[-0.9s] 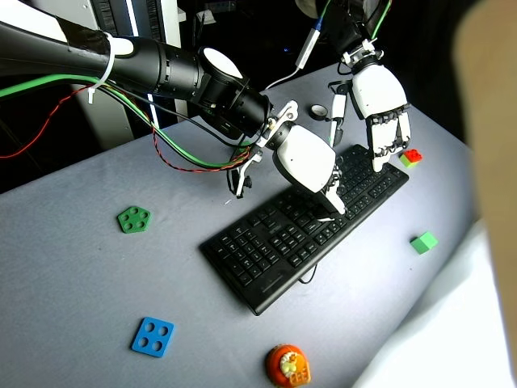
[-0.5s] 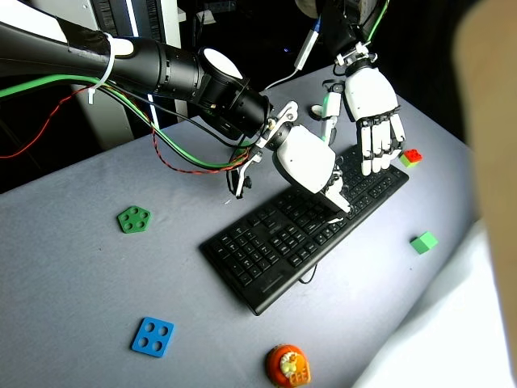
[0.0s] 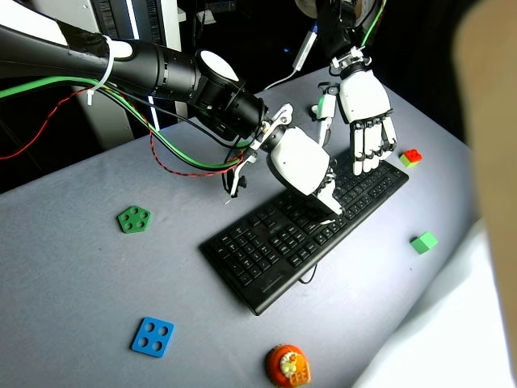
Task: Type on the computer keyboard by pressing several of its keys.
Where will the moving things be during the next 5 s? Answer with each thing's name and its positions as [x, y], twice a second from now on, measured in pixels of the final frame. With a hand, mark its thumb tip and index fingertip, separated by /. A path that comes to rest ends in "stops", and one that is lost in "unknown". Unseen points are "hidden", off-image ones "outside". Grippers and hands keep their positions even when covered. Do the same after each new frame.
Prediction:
right white robot hand: [320, 149]/[357, 174] [319, 152]/[353, 177] [317, 155]/[353, 183] [319, 155]/[355, 183] [318, 155]/[355, 183] [323, 155]/[361, 182] [327, 157]/[366, 182] [327, 160]/[369, 181] [327, 162]/[371, 181] [323, 163]/[367, 184] [328, 165]/[370, 183]

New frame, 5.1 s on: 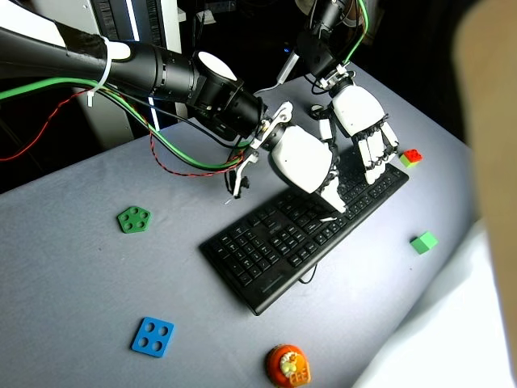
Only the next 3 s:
left white robot hand: [308, 175]/[338, 194] [310, 167]/[340, 180] [307, 159]/[338, 169] [295, 147]/[329, 157] [280, 146]/[317, 155] [264, 156]/[304, 164] [253, 159]/[290, 168]
right white robot hand: [330, 165]/[371, 183] [328, 167]/[368, 187] [327, 168]/[368, 190] [329, 168]/[370, 189] [328, 166]/[374, 187] [331, 162]/[380, 185] [335, 155]/[376, 170]

